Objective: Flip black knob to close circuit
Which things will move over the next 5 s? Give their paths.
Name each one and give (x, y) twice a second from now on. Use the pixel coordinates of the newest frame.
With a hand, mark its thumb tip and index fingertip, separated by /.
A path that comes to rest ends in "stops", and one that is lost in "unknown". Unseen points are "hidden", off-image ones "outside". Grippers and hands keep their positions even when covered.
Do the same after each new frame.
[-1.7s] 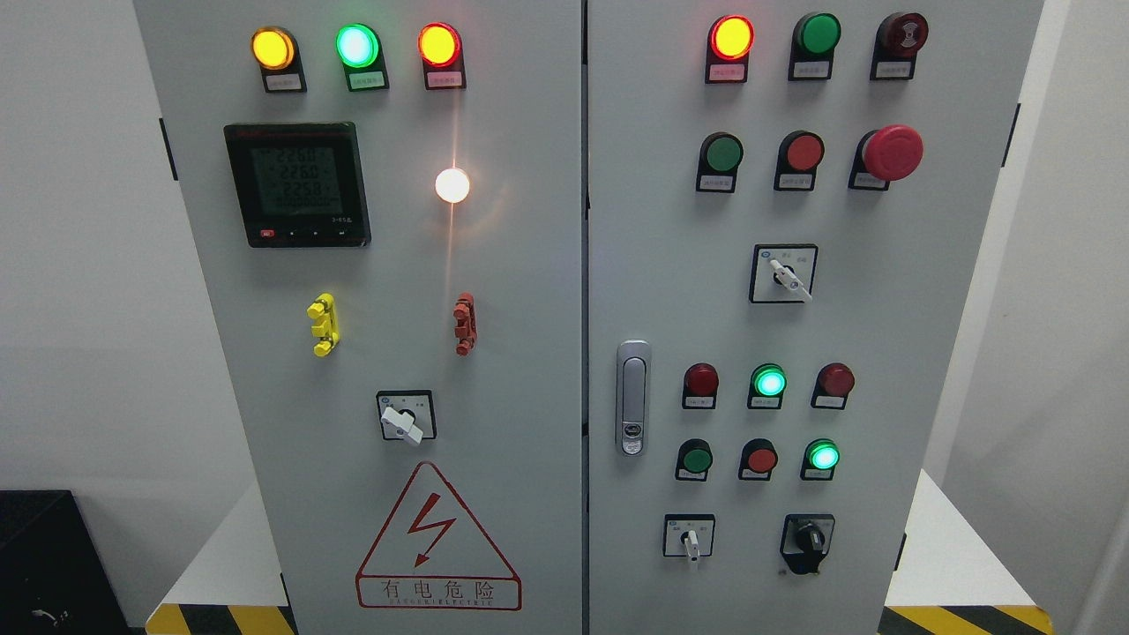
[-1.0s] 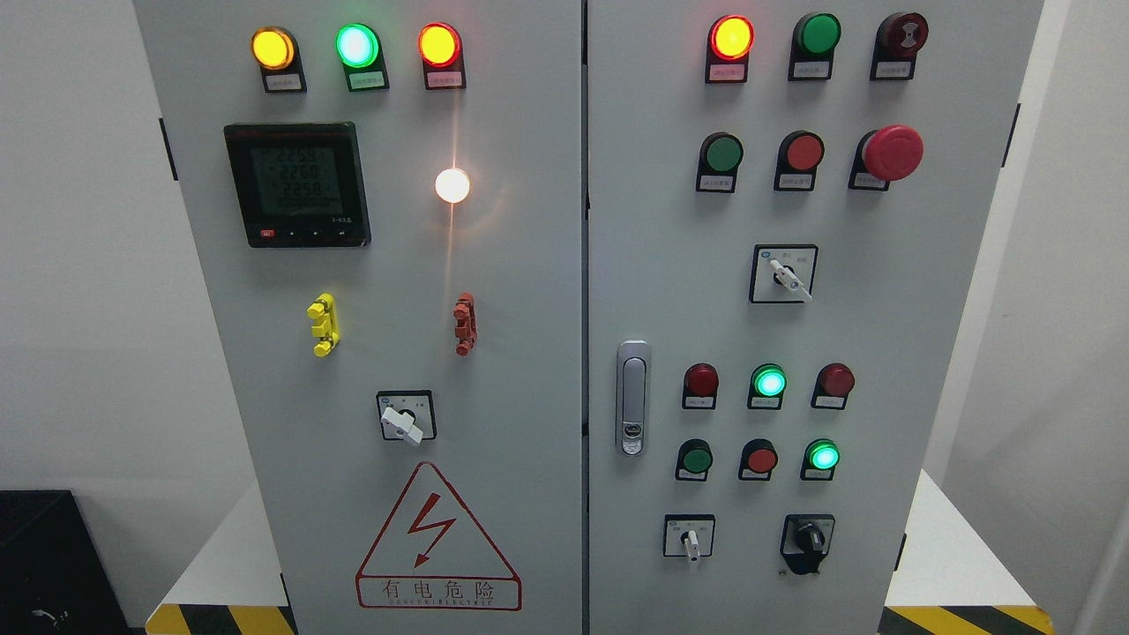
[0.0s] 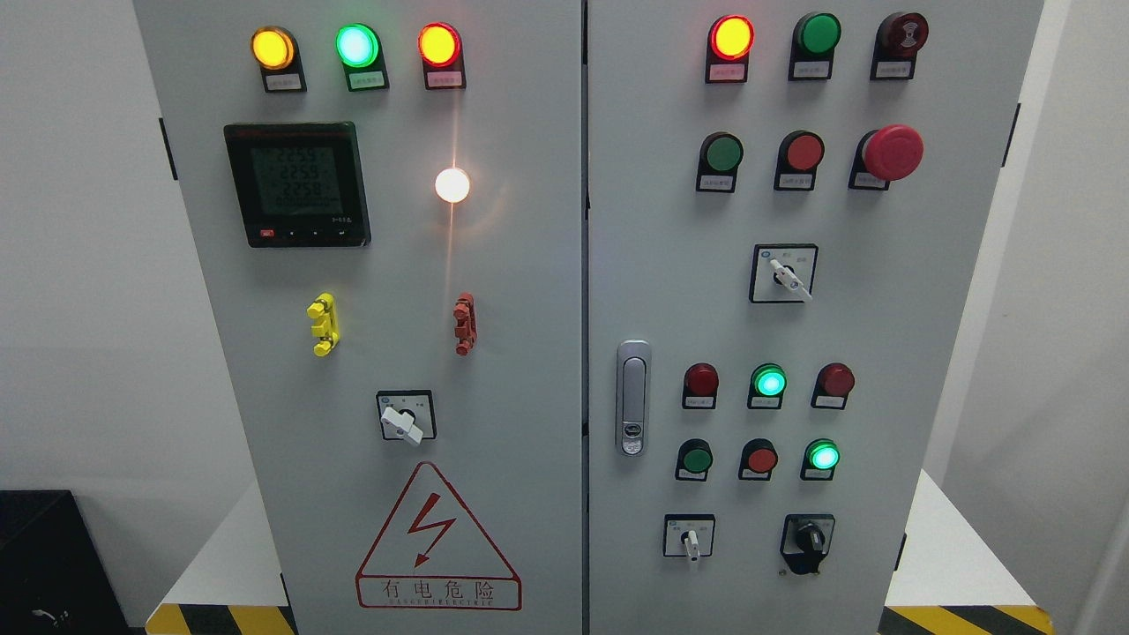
grey robot hand: outside outside outside outside outside outside outside outside (772, 572)/(839, 568) (786, 564)/(853, 561) (794, 563)/(863, 559)

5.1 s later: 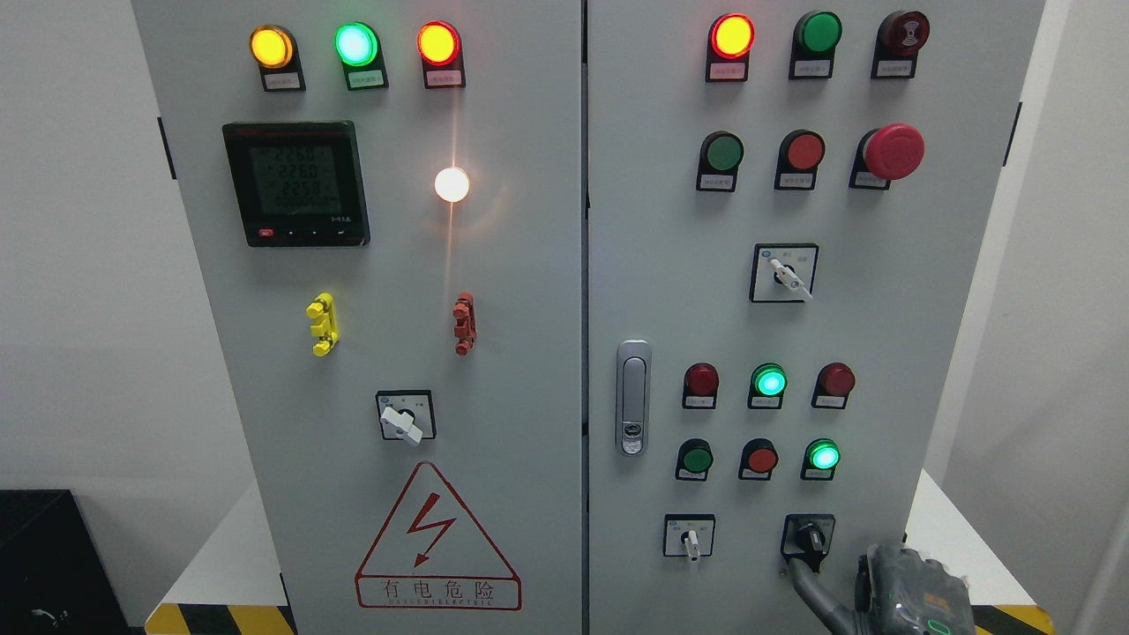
grey robot hand: (796, 563)/(864, 559) (803, 563)/(873, 559) (814, 566)/(883, 560) (821, 568)/(890, 560) (824, 568)/(893, 559) (825, 568)/(894, 559) (822, 568)/(891, 559) (814, 566)/(883, 559) (800, 563)/(870, 558) (789, 570)/(858, 564) (791, 591)/(858, 585)

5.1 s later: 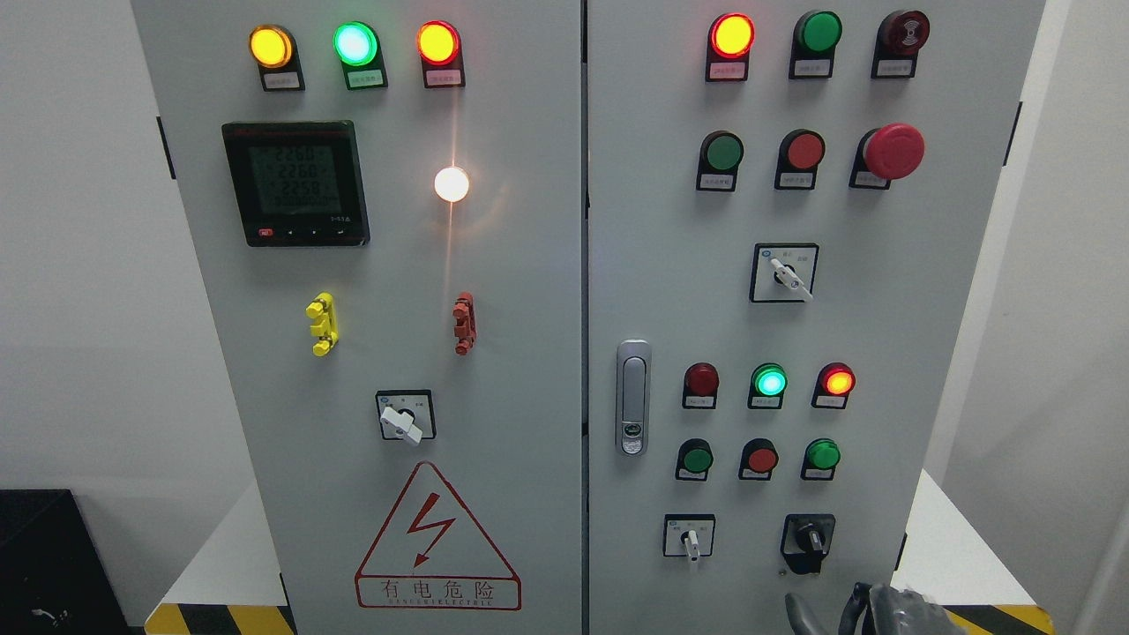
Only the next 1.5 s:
grey robot hand: (792, 596)/(859, 589) (822, 614)/(863, 607) (836, 620)/(868, 616) (849, 627)/(874, 624)

